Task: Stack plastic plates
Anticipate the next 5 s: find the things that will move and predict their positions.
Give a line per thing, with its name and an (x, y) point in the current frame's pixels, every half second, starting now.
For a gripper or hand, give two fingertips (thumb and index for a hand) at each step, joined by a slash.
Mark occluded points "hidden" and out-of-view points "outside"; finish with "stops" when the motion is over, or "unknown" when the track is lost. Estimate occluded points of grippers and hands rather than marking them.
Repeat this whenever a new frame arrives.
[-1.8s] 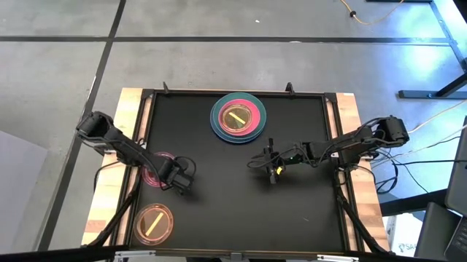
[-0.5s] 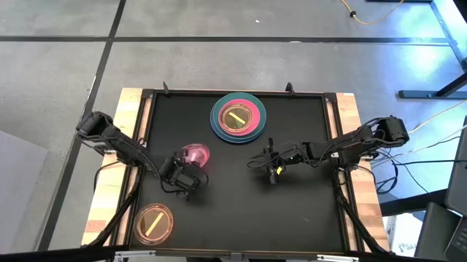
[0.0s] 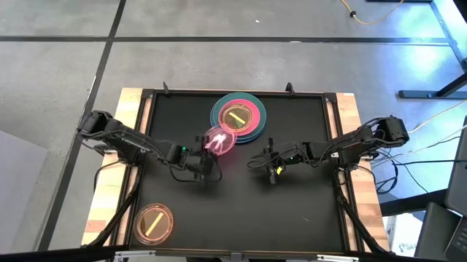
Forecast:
translucent pink plate: (220, 140) (234, 121) (235, 120) stops
translucent orange plate: (153, 224) (153, 224) (153, 224) (153, 224) (153, 224) (153, 224) (153, 224) (154, 224) (156, 223) (168, 216) (195, 189)
left gripper: (209, 146)/(211, 149) (225, 127)/(226, 130) (216, 143)/(215, 148) (208, 159)/(204, 166) (199, 175)/(193, 183) (180, 190)/(174, 195) (161, 205)/(154, 207) (158, 212)/(153, 214) (157, 214)/(153, 215) (164, 208)/(162, 209) (186, 179)/(184, 181)

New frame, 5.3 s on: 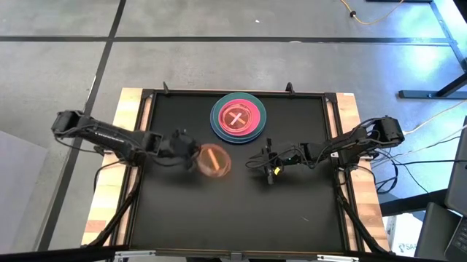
translucent orange plate: (213, 160) (223, 138) (232, 116) (233, 116) (233, 116) (235, 118) stops
left gripper: (201, 151)/(199, 154) (209, 130)/(208, 133) (217, 110)/(217, 113) (219, 111)/(217, 115) (215, 114)/(215, 121) (228, 123)/(223, 129) (238, 127)/(234, 131) (238, 128)/(235, 133) (230, 146)/(228, 151) (215, 152)/(214, 155) (202, 151)/(201, 152)
right gripper: (249, 157)/(250, 159) (249, 157)/(250, 159) (249, 157)/(250, 159) (249, 157)/(250, 159) (249, 157)/(250, 159) (249, 156)/(250, 158) (249, 156)/(250, 158) (250, 155)/(251, 157) (254, 151)/(255, 153) (255, 152)/(256, 155) (263, 148)/(263, 150)

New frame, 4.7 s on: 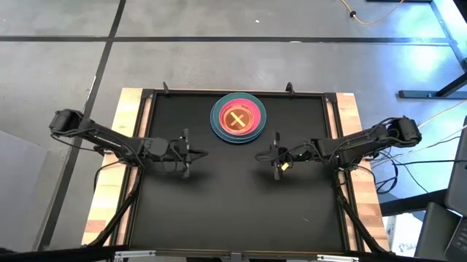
wooden table with metal legs: hidden hidden hidden (38, 243) (40, 234) (40, 229) (33, 225) (31, 215) (33, 203) (35, 195) (35, 187)
left gripper: (209, 153)/(208, 154) (197, 149)/(196, 151) (192, 147)/(191, 148) (190, 145)/(189, 146) (189, 146)/(188, 148) (189, 148)/(189, 150) (193, 143)/(193, 144) (215, 143)/(215, 144) (228, 142)/(228, 144) (232, 144)/(232, 145) (233, 144)/(233, 146)
right gripper: (255, 154)/(256, 156) (268, 144)/(268, 145) (279, 142)/(279, 143) (292, 138)/(292, 140) stops
hand (white sleeve) on the right: outside outside outside outside outside outside (1, 199)/(9, 202) (1, 179)/(12, 181) (13, 166)/(29, 161) (35, 154)/(49, 151) (39, 142)/(54, 139)

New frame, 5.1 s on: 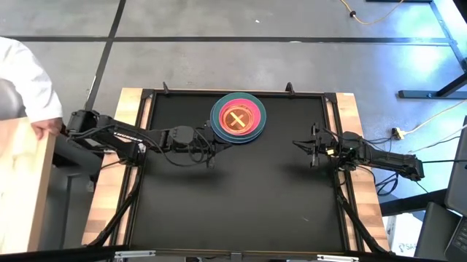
wooden table with metal legs: (35, 186) (35, 177) (36, 168) (38, 160) (41, 147) (41, 132) (41, 108) (40, 88) (39, 72) (42, 57) (52, 47)
left gripper: (233, 144)/(233, 146) (233, 144)/(233, 146) (237, 145)/(237, 147) (242, 146)/(242, 148) (231, 149)/(231, 151) (224, 154)/(223, 156) (221, 152)/(220, 153) (218, 150)/(217, 152) (215, 149)/(214, 151) (210, 148)/(209, 150) (202, 148)/(201, 149)
hand (white sleeve) on the right: (39, 139)/(54, 137) (39, 122)/(54, 119) (43, 103)/(57, 103) (47, 84)/(60, 85) (59, 58)/(71, 60) (57, 28)/(69, 31) outside outside outside outside outside
hand (bare forearm) on the left: outside outside outside outside outside outside (7, 167)/(23, 152) (16, 142)/(30, 128) (30, 100)/(42, 88) (44, 57)/(56, 48) (53, 17)/(68, 12)

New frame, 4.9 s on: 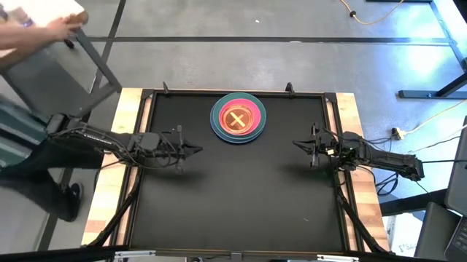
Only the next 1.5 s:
wooden table with metal legs: (50, 47) (62, 47) (54, 45) (47, 44)
left gripper: (204, 148)/(203, 149) (195, 148)/(194, 150) (189, 147)/(188, 148) (184, 146)/(183, 147)
hand (bare forearm) on the left: (55, 21)/(71, 15) (42, 1)/(55, 0) outside outside

